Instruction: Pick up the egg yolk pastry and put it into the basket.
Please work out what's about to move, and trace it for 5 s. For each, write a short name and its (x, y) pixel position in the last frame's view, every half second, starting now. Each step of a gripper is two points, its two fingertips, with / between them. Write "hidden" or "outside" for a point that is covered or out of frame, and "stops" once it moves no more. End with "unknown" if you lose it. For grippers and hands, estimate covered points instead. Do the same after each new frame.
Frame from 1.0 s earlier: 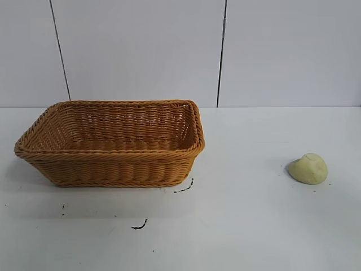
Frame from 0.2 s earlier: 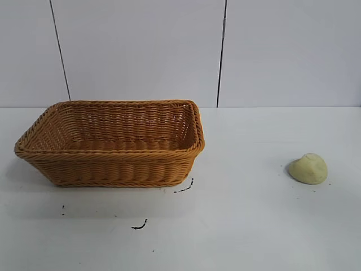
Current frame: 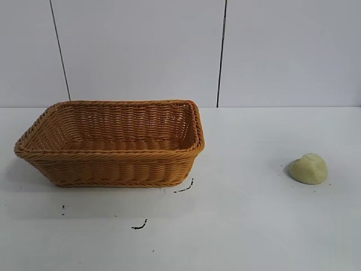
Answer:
pale yellow egg yolk pastry: (309, 169) (309, 169) (309, 169) (309, 169) (309, 169) (310, 165) (314, 115) (310, 54) (218, 53) (180, 91) (141, 129)
black robot gripper: outside outside (317, 88)/(360, 90) (290, 159)/(342, 162) (284, 170)/(333, 173) (296, 168)/(327, 164) (304, 120)/(329, 111) (299, 59)/(326, 48) (208, 58)/(233, 45) (166, 95)/(197, 85) (125, 132)/(161, 124)

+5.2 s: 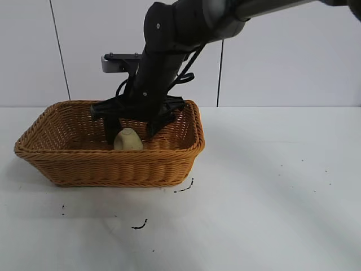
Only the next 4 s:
black robot gripper: (111, 143)/(149, 137) (143, 89)/(187, 86) (226, 67)/(268, 66) (289, 59)/(334, 60) (300, 47)/(347, 50) outside outside outside outside

